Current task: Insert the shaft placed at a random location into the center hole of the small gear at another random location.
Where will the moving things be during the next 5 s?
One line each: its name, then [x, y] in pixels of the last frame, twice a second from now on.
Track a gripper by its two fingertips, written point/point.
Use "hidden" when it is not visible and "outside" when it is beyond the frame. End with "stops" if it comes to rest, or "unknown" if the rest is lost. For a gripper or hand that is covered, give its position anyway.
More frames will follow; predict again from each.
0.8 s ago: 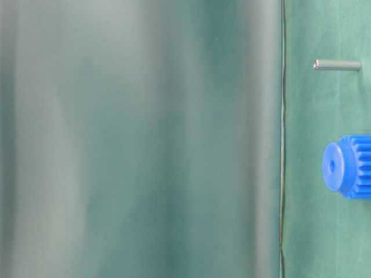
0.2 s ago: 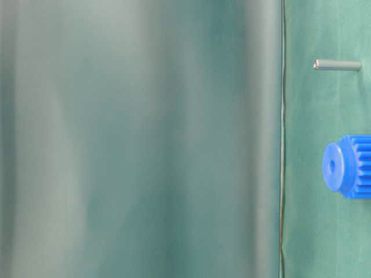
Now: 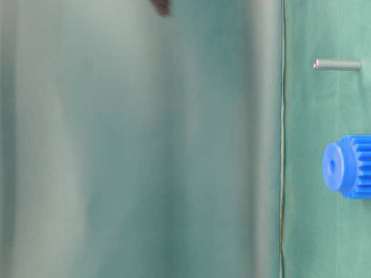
silver metal shaft: [337, 65] [337, 65] [337, 65] [337, 65] [336, 63] [308, 61] [289, 80] [286, 124] [288, 159] [299, 162] [307, 162]
black robot gripper: [166, 15]/[162, 12] [262, 54]/[249, 51] [326, 72]/[307, 67] [321, 75]/[313, 73] [318, 75]/[312, 74] [290, 73]/[285, 71] [271, 93]/[267, 91] [267, 138]/[263, 135] [268, 173]/[265, 169] [279, 176]/[276, 173] [287, 178]/[283, 174]

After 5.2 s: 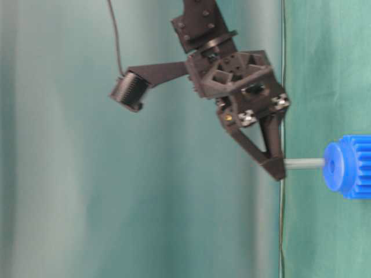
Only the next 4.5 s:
silver metal shaft: [302, 164] [287, 165] [304, 167] [324, 166] [340, 166] [345, 166] stops
black robot gripper: [280, 178]/[277, 175] [266, 180]/[263, 177] [284, 182]/[281, 178] [305, 181]/[301, 178] [320, 181]/[317, 178] [326, 182]/[322, 178] [330, 187]/[320, 177] [293, 184]/[283, 173] [278, 168]/[269, 158] [277, 144]/[267, 136]

